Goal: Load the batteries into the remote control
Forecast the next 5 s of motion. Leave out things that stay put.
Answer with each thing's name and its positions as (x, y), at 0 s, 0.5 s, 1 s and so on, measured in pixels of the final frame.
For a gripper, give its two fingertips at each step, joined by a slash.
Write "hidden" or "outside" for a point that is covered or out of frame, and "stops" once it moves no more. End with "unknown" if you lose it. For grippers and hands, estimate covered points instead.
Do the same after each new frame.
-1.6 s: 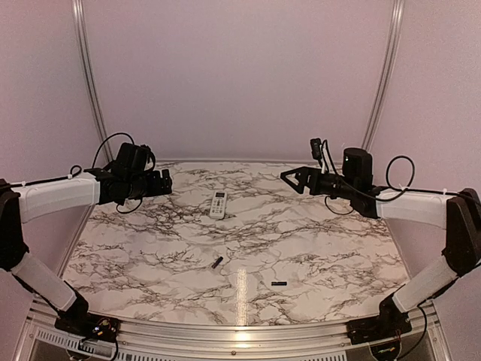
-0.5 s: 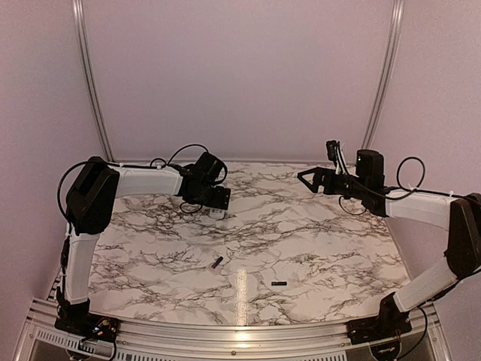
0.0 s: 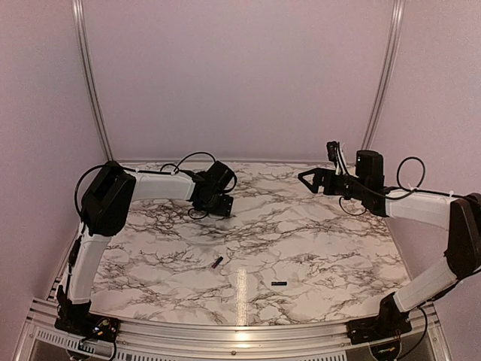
white remote control: (218, 205) (228, 199) (237, 194) (235, 196) (245, 212) (243, 207) (241, 202) (233, 193) (231, 210) (231, 212) (231, 204)
white battery cover: hidden hidden hidden hidden hidden hidden hidden (225, 209) (224, 225) (226, 227) (228, 221)
robot's left gripper: (207, 206)/(227, 210) (205, 209)/(219, 211) (224, 199)/(235, 201) (230, 204)/(227, 204) (241, 224)/(229, 224) (242, 220)/(227, 220) (242, 207)/(222, 205) (207, 171)/(219, 181) (212, 212)/(222, 225) (227, 222)/(230, 225) (232, 217)/(233, 218)
robot's right gripper: (298, 176)/(315, 178) (298, 178)/(315, 180) (285, 190)/(297, 183) (278, 192)/(276, 170) (262, 214)/(247, 185) (258, 211)/(249, 197) (255, 206)/(249, 196) (240, 195)/(240, 191) (236, 210)/(236, 208) (236, 209)/(236, 207) (236, 194)/(234, 192)

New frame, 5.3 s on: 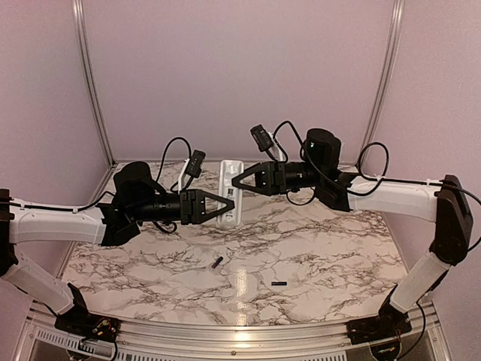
white remote control: (230, 193) (232, 198) (233, 202) (238, 224) (240, 238) (239, 239) (237, 242) (237, 244) (237, 243) (234, 245) (234, 248)
white battery cover: (229, 211) (231, 215) (232, 219) (237, 238) (239, 249) (238, 251) (237, 254) (236, 255) (236, 254) (234, 256) (233, 260)
robot's left gripper: (233, 205)/(233, 205) (235, 209)/(236, 210) (231, 214)/(237, 217) (201, 211)/(222, 232) (216, 224)/(230, 252) (221, 229)/(233, 258) (223, 227)/(235, 256) (228, 230)/(238, 260) (227, 228)/(237, 259) (224, 225)/(234, 256) (216, 215)/(228, 247)
robot's right gripper: (233, 182)/(231, 181) (230, 184)/(228, 184) (229, 188)/(228, 189) (235, 211)/(236, 213) (236, 224)/(237, 227) (233, 229)/(234, 232) (231, 231)/(233, 234) (230, 232)/(231, 235) (230, 231)/(231, 235) (228, 232)/(229, 235) (229, 236)/(229, 240)

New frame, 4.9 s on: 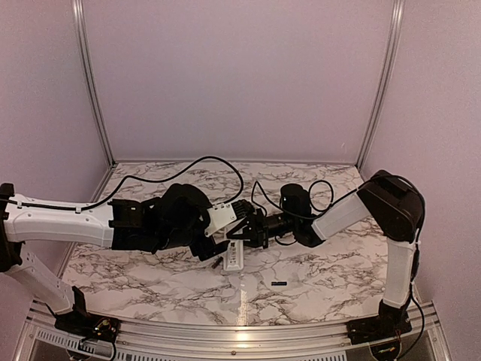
white battery cover: (233, 259) (234, 261) (234, 261) (234, 263) (233, 264) (231, 265) (232, 265) (231, 265) (231, 264) (229, 260) (226, 248)
robot's left gripper: (215, 211)/(228, 242) (224, 228)/(232, 261) (225, 234)/(232, 266) (229, 238)/(235, 269) (227, 236)/(233, 265) (212, 207)/(226, 238) (224, 229)/(231, 266) (226, 234)/(232, 271) (227, 235)/(233, 271) (223, 228)/(231, 263) (213, 209)/(226, 246)
robot's right gripper: (228, 236)/(229, 240) (229, 238)/(230, 242) (228, 240)/(229, 244) (227, 242)/(228, 245) (226, 240)/(227, 243) (224, 242)/(225, 246) (225, 246)/(227, 249) (224, 245)/(225, 248) (224, 243)/(225, 247) (223, 238)/(224, 242) (223, 237)/(224, 241)

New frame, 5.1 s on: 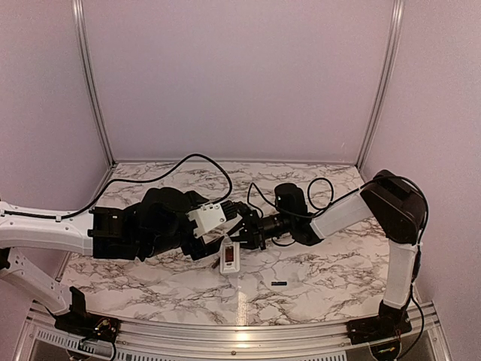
white remote control: (230, 252) (242, 242) (249, 240) (255, 239) (264, 240) (272, 241) (276, 239) (278, 238) (278, 235) (262, 217) (246, 210)
black battery: (217, 262) (217, 262) (217, 262) (217, 262) (217, 262) (217, 262) (218, 264) (218, 266) (214, 258) (210, 250) (209, 245)
white battery cover: (226, 243) (188, 268) (172, 279) (161, 286) stops
robot's left gripper: (207, 201)/(222, 237) (195, 211)/(210, 243) (195, 221)/(212, 238) (205, 242)/(217, 251) (206, 247)/(218, 256) (211, 253)/(219, 262) (210, 265)/(211, 270) (212, 263)/(212, 269) (208, 238)/(210, 257) (176, 211)/(205, 221) (177, 236)/(199, 229)
robot's right gripper: (224, 239)/(225, 243) (238, 229)/(239, 233) (248, 223)/(249, 226) (251, 225)/(253, 228) (260, 228)/(261, 231) (269, 228)/(270, 230) (274, 226)/(275, 229) (275, 225)/(276, 228) (275, 224)/(276, 227) (265, 199)/(266, 202) (244, 197)/(246, 198)

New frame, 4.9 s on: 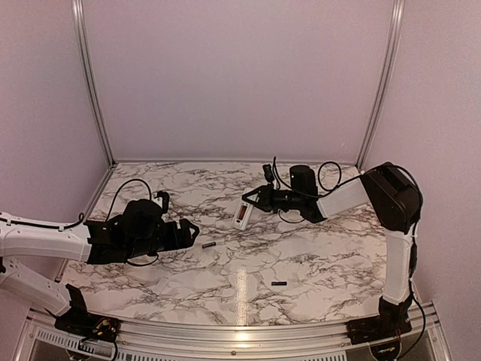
white remote control: (244, 211) (259, 203) (266, 205) (267, 206) (268, 208) (268, 210) (268, 210) (268, 210) (263, 205) (246, 208) (228, 215)
robot's left gripper: (174, 234)/(198, 230) (197, 233)/(209, 224) (198, 227)/(211, 216) (197, 220)/(212, 213) (211, 229)/(224, 225) (213, 233)/(227, 229) (212, 237)/(225, 233) (201, 241)/(217, 241) (194, 237)/(211, 245) (188, 249)/(205, 257) (187, 249)/(203, 256)
robot's right gripper: (244, 197)/(246, 199) (262, 189)/(264, 191) (265, 193)/(268, 195) (267, 193)/(269, 195) (269, 194)/(271, 196) (270, 196)/(272, 198) (270, 196)/(272, 198) (269, 196)/(272, 198) (267, 194)/(269, 196) (241, 202)/(243, 204) (226, 204)/(228, 206)

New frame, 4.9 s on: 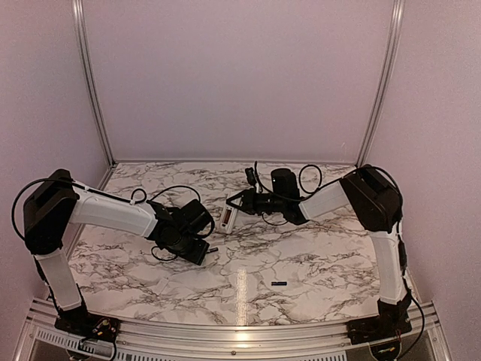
white remote control: (228, 214) (224, 222) (225, 224) (223, 228) (226, 233) (231, 238) (250, 235) (254, 236) (249, 243) (240, 252) (233, 260)
black battery: (211, 250) (211, 250) (211, 250) (214, 249) (215, 251) (216, 251) hidden (215, 250) (211, 247) (215, 256) (219, 260)
robot's left gripper: (187, 249)/(203, 256) (184, 245)/(201, 251) (182, 248)/(200, 255) (189, 246)/(207, 252) (193, 239)/(210, 244) (194, 236)/(208, 238) (210, 251)/(222, 251) (213, 246)/(218, 247) (207, 247)/(210, 248) (219, 250)/(221, 251) (222, 256)/(225, 256)
robot's right gripper: (227, 202)/(229, 204) (223, 209)/(225, 210) (223, 212)/(225, 213) (221, 215)/(223, 216) (225, 221)/(227, 222) (229, 226)/(231, 227) (249, 223)/(251, 225) (256, 218)/(258, 220) (250, 229)/(251, 231) (238, 239)/(240, 242) (231, 248)/(232, 251)

